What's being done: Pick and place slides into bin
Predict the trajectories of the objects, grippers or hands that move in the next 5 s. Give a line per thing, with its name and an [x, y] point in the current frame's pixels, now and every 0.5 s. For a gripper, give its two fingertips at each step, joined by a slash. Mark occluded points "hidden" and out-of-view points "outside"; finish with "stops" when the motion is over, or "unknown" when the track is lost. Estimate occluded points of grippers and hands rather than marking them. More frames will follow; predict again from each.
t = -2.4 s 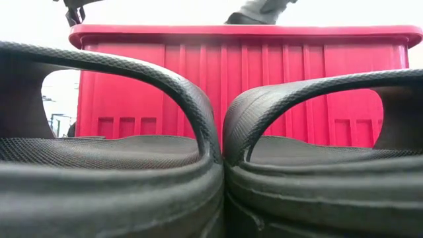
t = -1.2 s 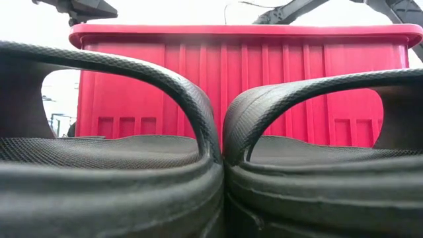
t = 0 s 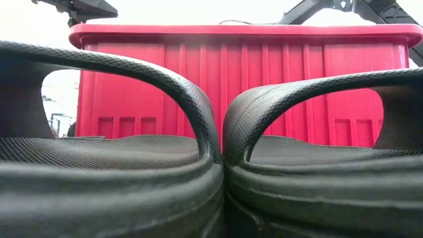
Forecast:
robot's left gripper: [118, 13]/[118, 12] [118, 13]/[118, 12] [118, 14]/[117, 13] [117, 14]/[117, 13] [116, 16]/[116, 14] [115, 12]/[115, 10] [116, 8]/[115, 6] outside outside outside outside
robot's right gripper: [232, 121]/[228, 123] [223, 93]/[220, 96] [230, 98]/[230, 98] [227, 116]/[227, 116] [232, 125]/[232, 125] [221, 67]/[221, 67] outside outside outside outside outside

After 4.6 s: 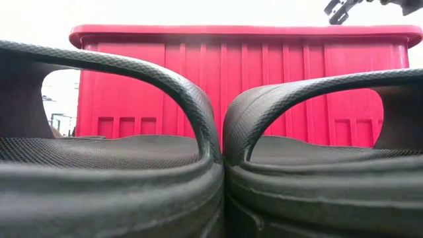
black slide sandal: [328, 160] [328, 160] [328, 160] [328, 160] [328, 160] [328, 160] [332, 71] hidden hidden [178, 7] hidden
robot's left gripper: outside outside outside [269, 68]/outside [266, 109]/[274, 41] [293, 94]/[298, 48] outside outside outside outside [174, 56]/[174, 56]

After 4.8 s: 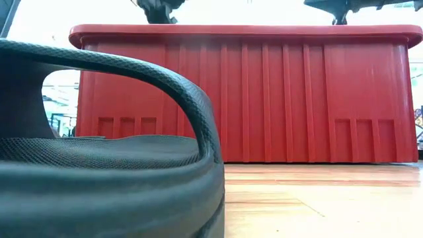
robot's left gripper: [172, 31]/[172, 31] [167, 75]/[167, 75] [178, 106]/[178, 106] [184, 120]/[184, 119] [184, 118]/[184, 118] [185, 115]/[185, 115] [189, 121]/[188, 120] [186, 122]/[185, 118] [190, 121]/[188, 118] [192, 123]/[192, 122] [193, 123]/[193, 122]

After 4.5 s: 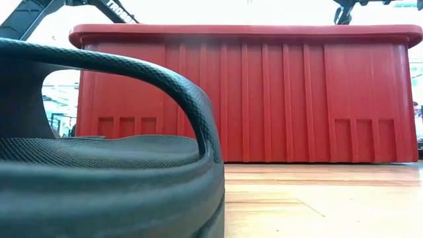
robot's left gripper: [192, 123]/[192, 122] [193, 123]/[193, 122] [192, 125]/[191, 121] [197, 92]/[197, 87] outside outside outside outside outside outside outside

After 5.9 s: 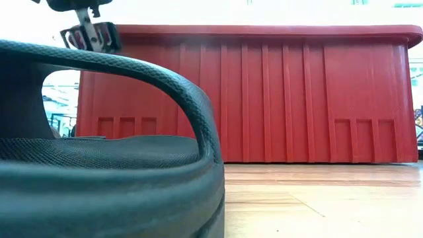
black slide sandal: [107, 149] [107, 149] [106, 148] [143, 65] [193, 6] [214, 6] [231, 8] [232, 9] [249, 9] [263, 9] [262, 9]
robot's left gripper: outside [93, 70]/[51, 2] [70, 108]/[27, 54] outside outside outside outside outside outside outside outside

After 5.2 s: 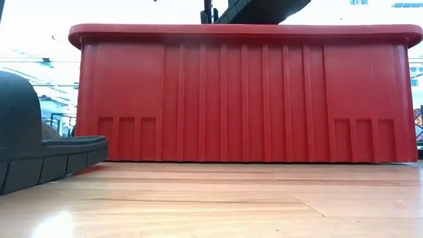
black slide sandal: [262, 9] [256, 10] [252, 12] [276, 15] hidden hidden hidden hidden hidden hidden hidden
robot's right gripper: outside outside outside [285, 20]/[285, 20] [297, 53]/[297, 53] [304, 77]/[304, 77] [310, 94]/[310, 94] [311, 99]/[312, 98] [313, 91]/[316, 91] [300, 77]/[302, 80] [298, 67]/[299, 75]

